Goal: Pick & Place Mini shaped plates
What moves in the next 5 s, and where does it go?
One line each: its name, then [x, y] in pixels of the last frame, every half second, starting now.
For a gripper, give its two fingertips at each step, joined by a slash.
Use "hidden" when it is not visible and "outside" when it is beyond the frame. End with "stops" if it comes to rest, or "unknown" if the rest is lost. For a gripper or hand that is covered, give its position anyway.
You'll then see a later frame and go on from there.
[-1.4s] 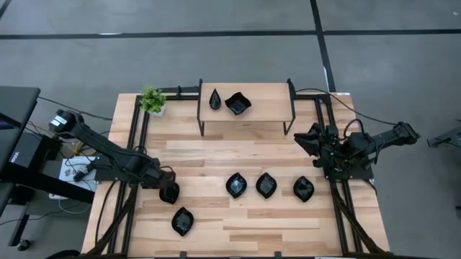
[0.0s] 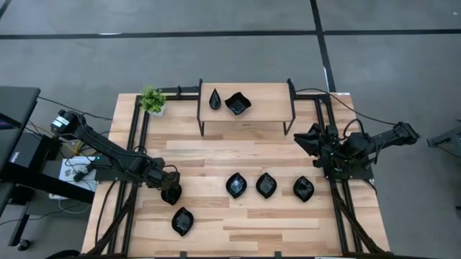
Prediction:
black leaf-shaped plate: [171, 193] [182, 178] [194, 164] [206, 150] [225, 137] [226, 133] [227, 133] stops
robot's left gripper: [164, 187]/[168, 187] [166, 186]/[167, 186] [179, 176]/[179, 176] [198, 145]/[198, 145] [217, 130]/[217, 130] [219, 127]/[219, 127] [219, 125]/[219, 125] [220, 124]/[220, 124] stops
robot's right gripper: [293, 139]/[293, 136] [293, 139]/[293, 136] [295, 137]/[295, 133] [283, 137]/[283, 133] [257, 132]/[259, 129] [238, 132]/[240, 127] [233, 128]/[235, 124] [234, 124]/[235, 120] stops

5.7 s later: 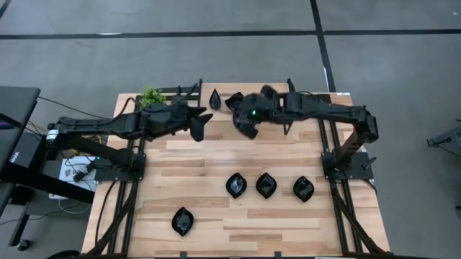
black leaf-shaped plate: [242, 118] [261, 96] [270, 86] [269, 93] [270, 98] stops
robot's left gripper: [208, 109]/[214, 114] [201, 120]/[206, 125] [201, 126]/[206, 131] [198, 123]/[202, 128] [198, 122]/[202, 128] [192, 130]/[195, 137] [189, 132]/[191, 139] stops
robot's right gripper: [246, 111]/[246, 111] [267, 89]/[267, 89] [280, 77]/[280, 77] [277, 86]/[277, 86] [276, 93]/[276, 93] [275, 93]/[275, 93] [277, 94]/[277, 94] [275, 96]/[275, 96] [274, 96]/[277, 95] [284, 92]/[287, 91] [302, 139]/[304, 137]

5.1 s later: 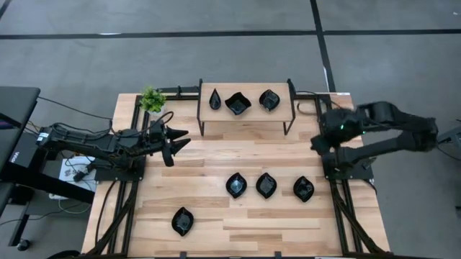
black leaf-shaped plate: [303, 189] [303, 189] [303, 189] [303, 189] [303, 189] [303, 188] [300, 187] [298, 186] [296, 186] [298, 185] [293, 160]
robot's right gripper: [306, 148]/[309, 146] [305, 178]/[309, 177] [310, 187]/[314, 187] [313, 191]/[317, 191] [308, 197]/[312, 197] [308, 198]/[312, 198] [305, 192]/[310, 193] [300, 192]/[304, 192] [302, 191]/[303, 191] [304, 189]/[304, 189] [305, 168]/[305, 168]

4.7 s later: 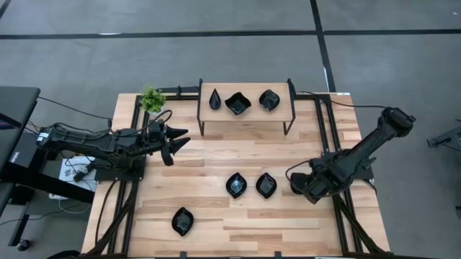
black leaf-shaped plate: [300, 183] [290, 149] [287, 114] [282, 92] [274, 82] [268, 87] [269, 92] [269, 97] stops
robot's right gripper: [308, 186]/[308, 186] [299, 153]/[299, 153] [295, 120]/[295, 120] [288, 94]/[288, 94] [281, 85]/[281, 85] [273, 91]/[273, 91] [278, 99]/[278, 99] [276, 101]/[276, 101] [277, 103]/[277, 103] [276, 102]/[276, 102] [278, 96]/[280, 99]

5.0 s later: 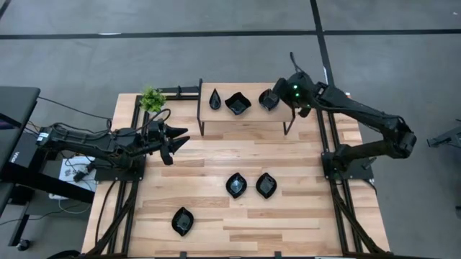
robot's left gripper: [188, 130]/[190, 137] [188, 130]/[190, 137] [188, 130]/[190, 137] [189, 134]/[189, 143] [198, 148]/[200, 155] [170, 188]/[177, 191] [157, 203]/[166, 206] [166, 211]/[174, 214] [166, 213]/[174, 216] [170, 214]/[178, 217] [174, 214]/[181, 217]
robot's right gripper: [278, 96]/[280, 99] [276, 106]/[278, 107] [271, 150]/[272, 149] [274, 149]/[275, 146] [291, 145]/[291, 142] [294, 145]/[294, 142] [301, 141]/[300, 138] [294, 148]/[294, 145] [291, 152]/[290, 149] stops

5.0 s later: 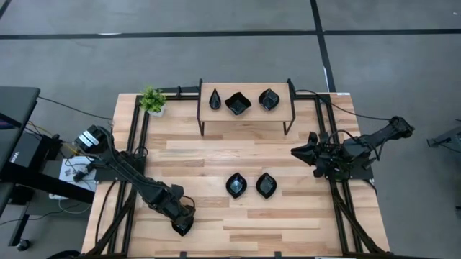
black leaf-shaped plate: [182, 222] [184, 219] [199, 194] [214, 169] [227, 144] [235, 129] [235, 127] [235, 126] [235, 125] [235, 126] [250, 110]
robot's left gripper: [174, 214]/[181, 217] [177, 215]/[179, 216] [186, 207]/[186, 207] [219, 150]/[219, 150] [230, 127]/[230, 127] [230, 123]/[230, 123] [229, 121]/[229, 122] [229, 121]/[229, 121] [229, 120]/[229, 120] [229, 118]/[230, 120] [214, 105]/[219, 113]
robot's right gripper: [290, 153]/[290, 151] [290, 153]/[290, 151] [291, 151]/[290, 149] [295, 142]/[294, 140] [274, 132]/[275, 129] [252, 122]/[254, 119] [240, 124]/[244, 116] [239, 119]/[243, 114] [240, 118]/[241, 116] [240, 118]/[241, 118] [256, 104]/[256, 104]

